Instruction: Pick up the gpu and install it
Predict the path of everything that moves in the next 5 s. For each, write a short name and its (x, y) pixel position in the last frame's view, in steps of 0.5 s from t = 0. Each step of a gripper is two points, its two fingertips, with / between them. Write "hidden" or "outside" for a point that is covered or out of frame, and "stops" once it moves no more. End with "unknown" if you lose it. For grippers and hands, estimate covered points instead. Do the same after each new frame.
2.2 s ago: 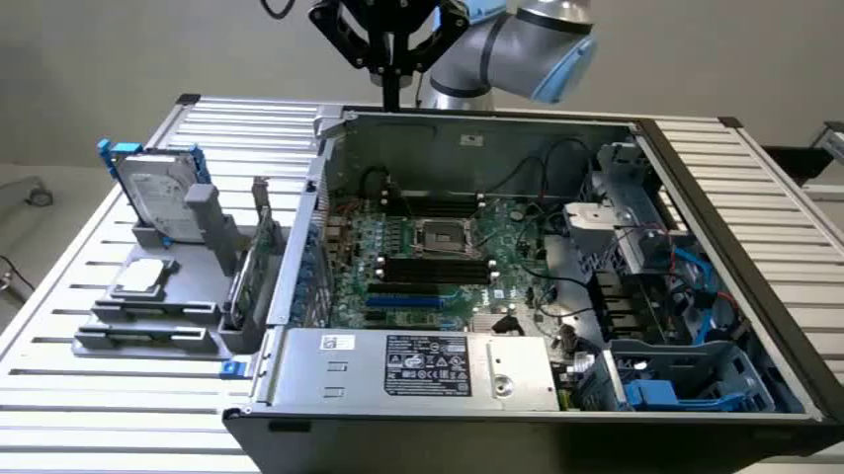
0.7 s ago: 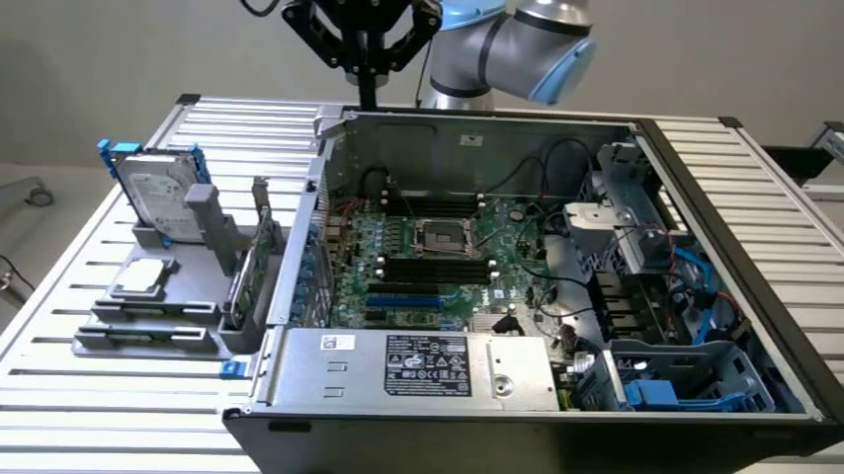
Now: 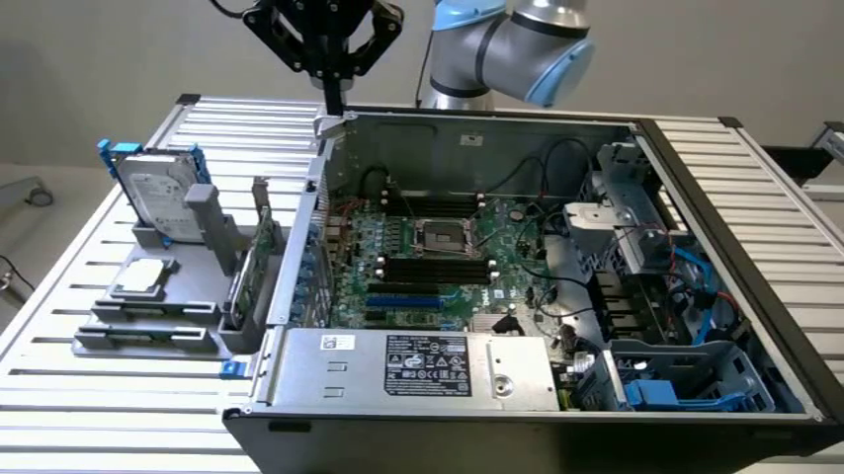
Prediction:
gripper: (337, 110)/(336, 109) (315, 114)/(315, 114) (299, 118)/(298, 118) (286, 121)/(286, 121) (277, 124)/(277, 124) (270, 126)/(270, 126) (260, 129)/(259, 129) (250, 131)/(249, 131) (243, 134)/(243, 134) stops

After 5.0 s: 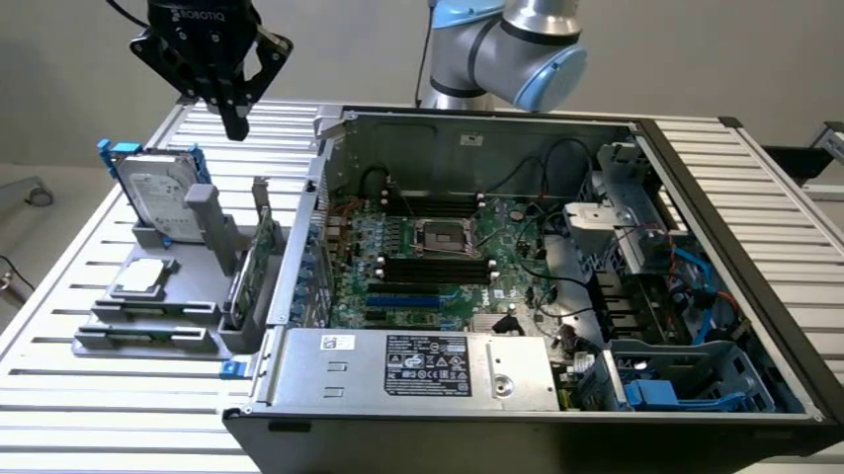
gripper: (239, 135)/(239, 135) (239, 135)/(239, 135) (243, 136)/(235, 135) (253, 136)/(225, 135) (249, 147)/(221, 145) (244, 164)/(215, 162) (241, 178)/(212, 176) (240, 186)/(211, 185) (234, 193)/(205, 192) (234, 200)/(205, 199) (236, 206)/(208, 206)

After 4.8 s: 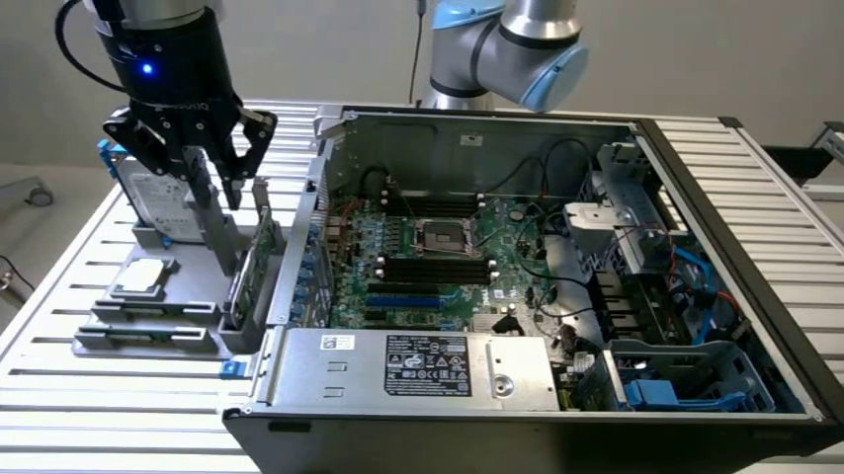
gripper: (235, 204)/(207, 203) (238, 210)/(210, 209) (240, 215)/(213, 215) (243, 220)/(216, 219) (246, 224)/(219, 224) (248, 229)/(222, 229) (250, 234)/(225, 234) (251, 238)/(226, 238) (252, 243)/(227, 243) (253, 248)/(229, 248) (255, 253)/(231, 253)

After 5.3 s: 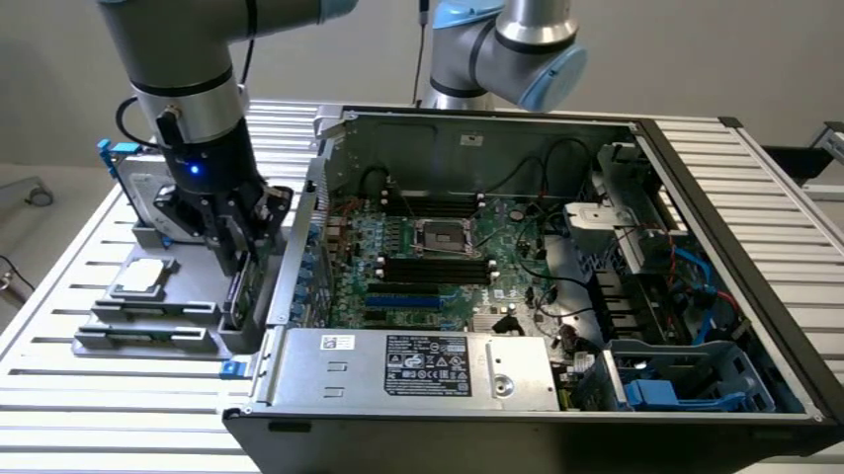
green graphics card: (251, 270) (251, 270) (251, 270) (251, 270) (251, 270) (249, 267) (246, 264) (244, 261) (241, 256) (238, 247) (234, 238)
gripper: (256, 256)/(232, 256) (258, 261)/(234, 261) (259, 264)/(236, 264) (255, 264)/(241, 264) (256, 264)/(241, 264) (256, 264)/(241, 263) (253, 257)/(239, 257) (251, 250)/(236, 249) (249, 241)/(234, 241) (246, 233)/(231, 233) (243, 223)/(227, 223)

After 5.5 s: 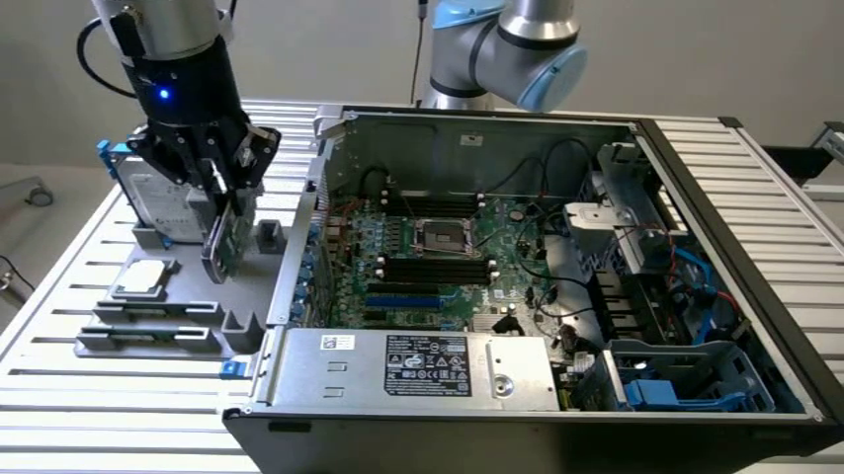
green graphics card: (231, 229) (226, 214) (229, 199) (237, 183) (258, 176) (279, 170) (300, 163) (320, 157) (349, 165) (375, 173) (401, 182)
gripper: (238, 209)/(222, 209) (233, 193)/(216, 192) (233, 176)/(216, 175) (245, 159)/(228, 158) (265, 142)/(246, 141) (285, 127)/(267, 126) (310, 125)/(292, 124) (335, 127)/(317, 126) (361, 135)/(343, 134) (385, 143)/(368, 142) (409, 151)/(392, 151)

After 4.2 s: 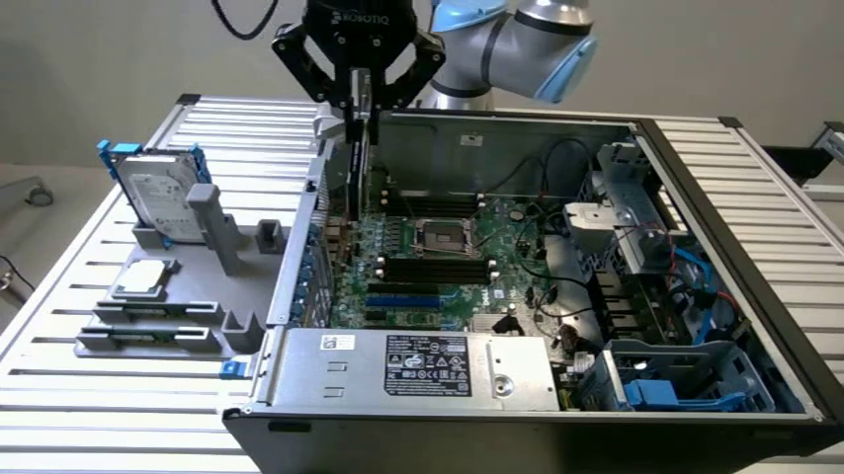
green graphics card: (360, 169) (386, 177) (406, 183) (419, 185) (432, 188) (445, 191) (458, 194) (459, 194) stops
gripper: (370, 138)/(353, 137) (395, 146)/(377, 146) (418, 154)/(401, 154) (440, 162)/(424, 161) (461, 167)/(445, 167) (462, 167)/(445, 166) (462, 167)/(445, 166) (462, 167)/(445, 166) (462, 167)/(446, 167) (463, 168)/(447, 169) (466, 169)/(451, 171)

